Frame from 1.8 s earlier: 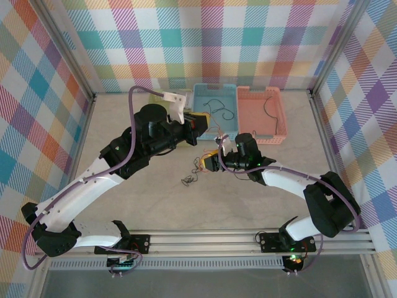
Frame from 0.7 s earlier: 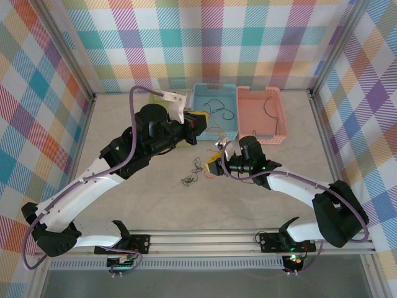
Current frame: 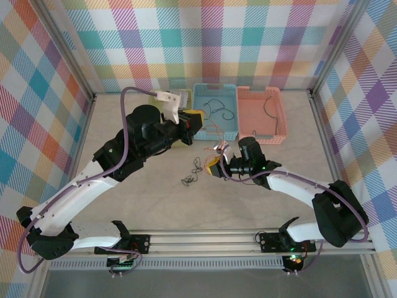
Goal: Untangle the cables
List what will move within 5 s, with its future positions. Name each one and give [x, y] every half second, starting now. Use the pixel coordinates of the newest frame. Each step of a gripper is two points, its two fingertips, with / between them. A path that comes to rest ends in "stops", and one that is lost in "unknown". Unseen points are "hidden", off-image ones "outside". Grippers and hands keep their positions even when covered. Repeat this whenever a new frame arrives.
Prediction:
orange cable: [212, 143] [206, 142] [187, 136] [171, 132] [163, 137] [154, 153] [197, 140] [198, 148] [213, 134] [208, 140] [213, 138]
robot's left gripper: [202, 113]/[202, 113] [191, 109]/[192, 109] [166, 112]/[167, 112] [136, 116]/[137, 116] [146, 116]/[147, 116] [152, 117]/[153, 117] [177, 117]/[178, 117] [194, 110]/[195, 110] [200, 111]/[200, 111] [206, 109]/[206, 109] [211, 109]/[211, 109]
robot's right gripper: [207, 168]/[209, 165] [209, 166]/[210, 165] [218, 157]/[219, 157] [226, 152]/[226, 152] [223, 152]/[225, 152] [221, 154]/[223, 153] [203, 169]/[208, 161] [199, 164]/[204, 158] [199, 166]/[203, 155] [196, 152]/[199, 146] [195, 152]/[198, 146]

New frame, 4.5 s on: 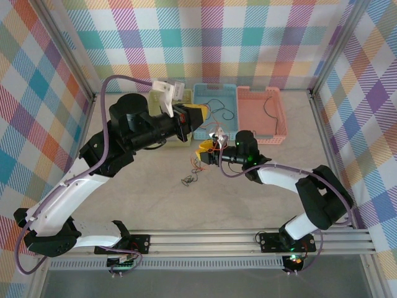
orange cable: [208, 140] [213, 138] [218, 137] [223, 135] [215, 139] [218, 146] [224, 134] [224, 139] [223, 137] [233, 131] [251, 124]
robot's left gripper: [206, 109]/[206, 109] [211, 109]/[211, 110] [218, 110]/[218, 110] [215, 102]/[215, 102] [211, 100]/[212, 100] [214, 99]/[214, 99] [218, 101]/[218, 101] [219, 100]/[220, 100] [220, 100]/[220, 100] [227, 100]/[227, 100] [237, 92]/[237, 92]
robot's right gripper: [196, 152]/[199, 146] [195, 152]/[198, 146] [196, 150]/[198, 147] [200, 150]/[202, 148] [204, 151]/[212, 144] [209, 164]/[216, 153] [205, 158]/[213, 147] [210, 155]/[218, 146] [211, 146]/[220, 137] [204, 131]/[211, 125] [198, 126]/[200, 124]

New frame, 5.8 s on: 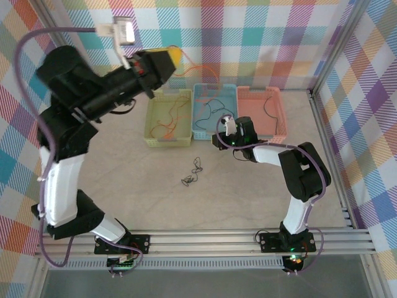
orange cable: [200, 79] [172, 109] [165, 96] [164, 102] [167, 122] stops
black cable: [193, 173] [193, 173] [193, 173] [193, 173] [193, 173] [193, 173] [193, 172] [193, 169] [193, 165] [192, 159] [193, 154]
robot's left gripper: [179, 50]/[179, 50] [158, 49]/[158, 49] [154, 43]/[154, 43] [163, 72]/[164, 72] [159, 112]/[178, 106] [154, 125]/[170, 119] [154, 140]/[168, 136] [155, 144]/[168, 140] [158, 148]/[171, 144] [175, 150]/[187, 151] [180, 146]/[193, 148]
robot's right gripper: [211, 138]/[213, 137] [214, 143]/[216, 142] [215, 145]/[219, 144] [215, 145]/[218, 144] [207, 148]/[213, 145] [195, 156]/[201, 151] [194, 160]/[198, 152] [196, 163]/[199, 158] [197, 149]/[197, 148] [196, 135]/[196, 135] [196, 136]/[196, 136]

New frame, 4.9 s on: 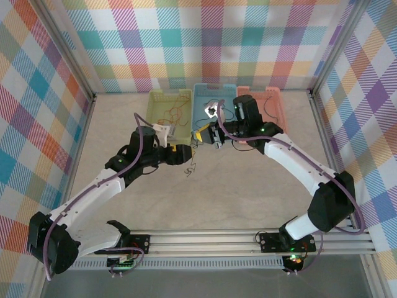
black cable: [192, 155] [196, 153] [197, 153] [198, 154] [199, 154] [200, 151] [199, 145] [209, 126] [223, 101] [225, 99] [222, 108]
robot's left gripper: [180, 149]/[193, 150] [182, 143]/[194, 144] [178, 150]/[188, 152] [183, 141]/[196, 142] [189, 138]/[201, 140] [196, 138]/[206, 139] [198, 147]/[207, 149] [198, 150]/[204, 150] [192, 152]/[199, 152] [180, 151]/[196, 150] [164, 146]/[184, 145]
robot's right gripper: [196, 135]/[196, 135] [196, 137]/[196, 137] [197, 137]/[197, 137] [197, 138]/[197, 138] [199, 137]/[199, 136] [203, 135]/[203, 135] [198, 137]/[198, 137] [220, 108]/[221, 107] [251, 54]/[252, 54] [234, 52]/[234, 52] [225, 59]/[225, 59]

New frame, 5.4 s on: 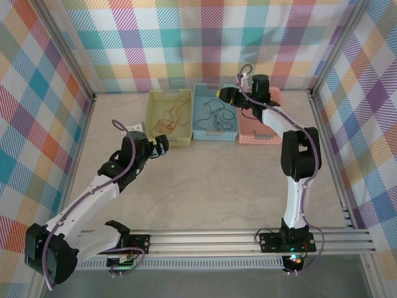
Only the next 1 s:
robot's left gripper: [140, 143]/[162, 138] [128, 144]/[151, 142] [129, 141]/[151, 141]
robot's right gripper: [217, 94]/[222, 96] [238, 118]/[257, 119] [267, 147]/[289, 150]

